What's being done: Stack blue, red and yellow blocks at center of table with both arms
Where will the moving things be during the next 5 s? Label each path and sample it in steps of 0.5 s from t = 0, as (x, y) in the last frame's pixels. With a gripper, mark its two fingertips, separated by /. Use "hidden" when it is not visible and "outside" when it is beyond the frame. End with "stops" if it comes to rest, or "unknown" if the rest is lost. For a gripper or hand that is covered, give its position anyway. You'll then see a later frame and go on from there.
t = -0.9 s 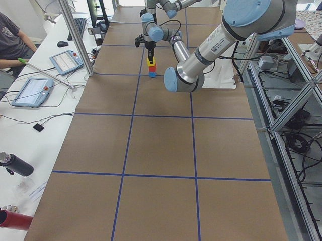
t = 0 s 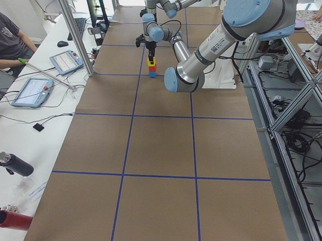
robot's left gripper: (152, 65)/(153, 61) (152, 64)/(153, 60) (152, 65)/(153, 61) (152, 65)/(154, 61) (152, 65)/(154, 61) (153, 65)/(154, 60) (152, 65)/(154, 58) (154, 63)/(156, 56) (150, 84)/(154, 76) (142, 122)/(148, 110) (136, 149)/(142, 134)
robot's right gripper: (151, 36)/(155, 31) (151, 36)/(155, 31) (151, 36)/(155, 31) (152, 36)/(155, 32) (152, 36)/(155, 32) (152, 37)/(155, 32) (152, 37)/(156, 32) (152, 36)/(155, 32) (151, 33)/(155, 28) (151, 23)/(155, 19) (154, 14)/(157, 10)

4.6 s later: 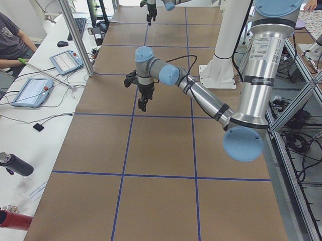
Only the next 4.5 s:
robot's left gripper: (141, 129)/(147, 116) (135, 154)/(141, 138) (137, 166)/(140, 149) stops
robot's right gripper: (151, 21)/(155, 17) (155, 12)/(158, 9) (157, 9)/(159, 5) (157, 8)/(159, 4) (156, 10)/(157, 5) (156, 9)/(157, 5) (156, 10)/(158, 5) (157, 9)/(158, 4) (158, 7)/(159, 2) (160, 7)/(161, 2)

